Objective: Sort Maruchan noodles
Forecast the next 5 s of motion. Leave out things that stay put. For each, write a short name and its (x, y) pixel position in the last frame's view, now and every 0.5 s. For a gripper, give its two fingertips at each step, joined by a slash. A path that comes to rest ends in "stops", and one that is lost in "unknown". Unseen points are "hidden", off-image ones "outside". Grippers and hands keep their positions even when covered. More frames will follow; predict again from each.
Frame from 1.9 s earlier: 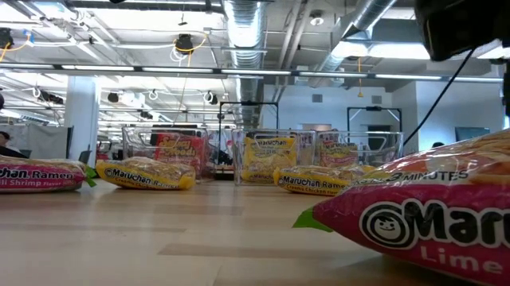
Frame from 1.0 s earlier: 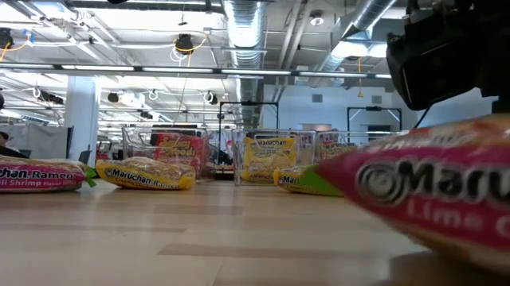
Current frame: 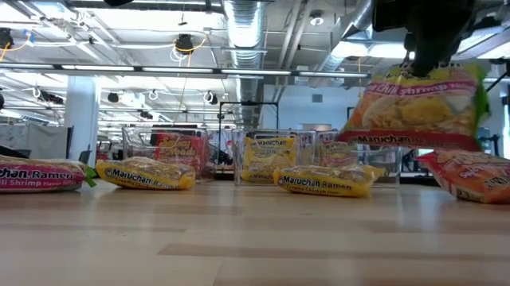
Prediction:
pink lime chili shrimp ramen packet: (416, 107) (371, 87) (340, 92) (349, 127) (348, 140) (348, 153) (347, 162) stops
robot's left gripper: outside outside outside (162, 0)/outside (162, 1)/outside (166, 5)/outside (174, 6)/outside (173, 12)/(175, 7) (174, 13)/(175, 8) (173, 13)/(175, 9) (176, 9)/(177, 2)
robot's right gripper: (418, 75)/(418, 75) (375, 64)/(375, 64) (343, 77)/(343, 77) (350, 113)/(350, 113) (349, 146)/(349, 146) (350, 148)/(349, 147) (353, 148)/(353, 147) (347, 147)/(346, 146) (350, 146)/(349, 145) (337, 128)/(337, 127) (326, 114)/(327, 114)

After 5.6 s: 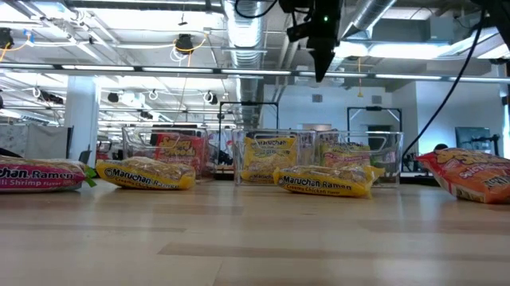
robot's left gripper: outside outside outside outside (154, 2)/outside outside (145, 2)/outside stops
robot's right gripper: (318, 83)/(319, 82) (328, 57)/(330, 58) (357, 29)/(359, 31) (384, 38)/(388, 41) (416, 46)/(420, 51) (505, 58)/(505, 69) outside outside outside outside outside

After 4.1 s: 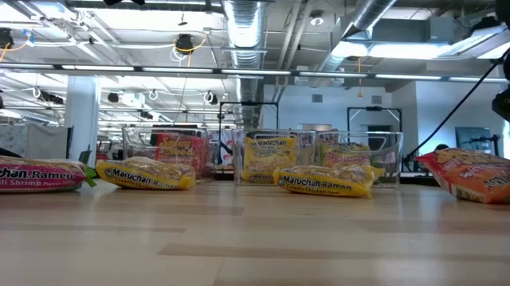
red and orange noodle packet: hidden hidden hidden (436, 93) (364, 76) (325, 60) (307, 49) (309, 76) (298, 72) (287, 65) (281, 52)
robot's left gripper: (144, 2)/outside (144, 2)/outside (144, 2)/outside (150, 7)/outside (194, 29)/(197, 15) (239, 40)/(241, 24) (258, 34)/(261, 16) (268, 35)/(273, 16) (271, 37)/(275, 17) (269, 38)/(273, 18) (269, 34)/(272, 13)
robot's right gripper: outside outside outside (455, 69)/(455, 69) (367, 59)/(367, 59) (328, 39)/(328, 39) (318, 33)/(318, 33) (316, 57)/(317, 57) (307, 68)/(307, 68) (296, 44)/(296, 44) (288, 37)/(288, 37)

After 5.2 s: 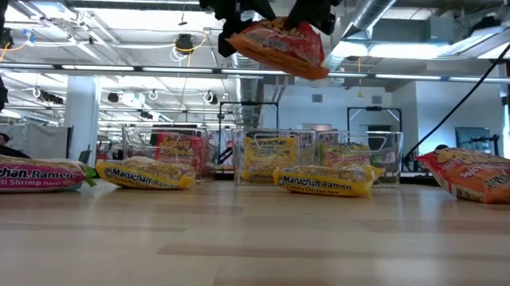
red and orange noodle packet: (279, 48) (275, 40) (261, 60) (242, 66) (214, 76) (189, 109) (181, 136) (181, 152) (177, 155) stops
robot's left gripper: (269, 38)/(273, 18) (270, 35)/(271, 21) (269, 28)/(269, 28) (240, 47)/(240, 47) (209, 47)/(209, 47) (185, 89)/(185, 89) (178, 116)/(178, 116) (178, 140)/(178, 140) (178, 139)/(180, 137) (177, 109)/(181, 106) (166, 66)/(168, 58)
robot's right gripper: (285, 27)/(285, 27) (278, 21)/(278, 21) (275, 19)/(276, 23) (271, 5)/(275, 18) outside/(279, 4) (278, 6)/(282, 17) (280, 14)/(284, 23) stops

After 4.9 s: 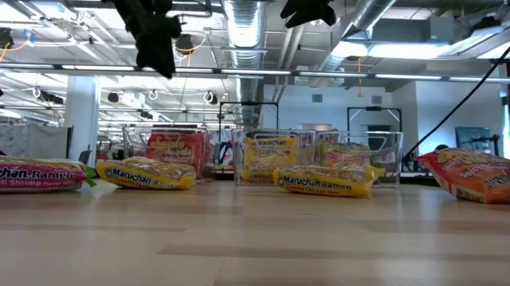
pink lime chili shrimp ramen packet: (41, 175) (41, 175) (41, 175) (41, 175) (41, 175) (41, 175) (41, 175) (41, 175) (41, 174) (47, 161) (73, 111)
robot's left gripper: (172, 77)/(174, 71) (123, 42)/(124, 29) (105, 32)/(106, 17) (86, 51)/(87, 29) (71, 81)/(73, 65) (48, 106)/(48, 96) (48, 138)/(45, 137) (42, 162)/(38, 165) (40, 175)/(38, 177) (40, 161)/(40, 161) (88, 91)/(88, 91)
robot's right gripper: (280, 16)/(286, 26) (280, 16)/(286, 26) (279, 12)/(285, 23) (283, 10)/(289, 22) outside/(287, 13) (287, 23)/(291, 35) (288, 35)/(293, 47) (295, 18)/(298, 32) (295, 16)/(299, 31) (294, 14)/(300, 30) (297, 2)/(303, 21)

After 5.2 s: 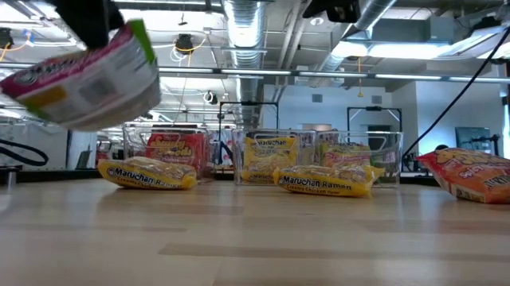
pink lime chili shrimp ramen packet: (89, 81) (145, 33) (167, 27) (172, 23) (173, 21) (174, 20) (178, 27) (206, 48) (245, 66) (277, 85) (307, 104)
robot's left gripper: (109, 60)/(109, 60) outside outside outside outside outside (177, 1)/outside (186, 7)/outside (195, 23)/(188, 18) (197, 35)/(197, 31) (196, 46)/(198, 44)
robot's right gripper: outside/(306, 17) outside/(299, 7) outside/(273, 7) outside/(246, 19) outside/(227, 19) (216, 3)/(217, 5) (215, 1)/(216, 3) (222, 9)/(223, 11) (254, 30)/(254, 31) (299, 37)/(300, 38) (333, 55)/(333, 56)

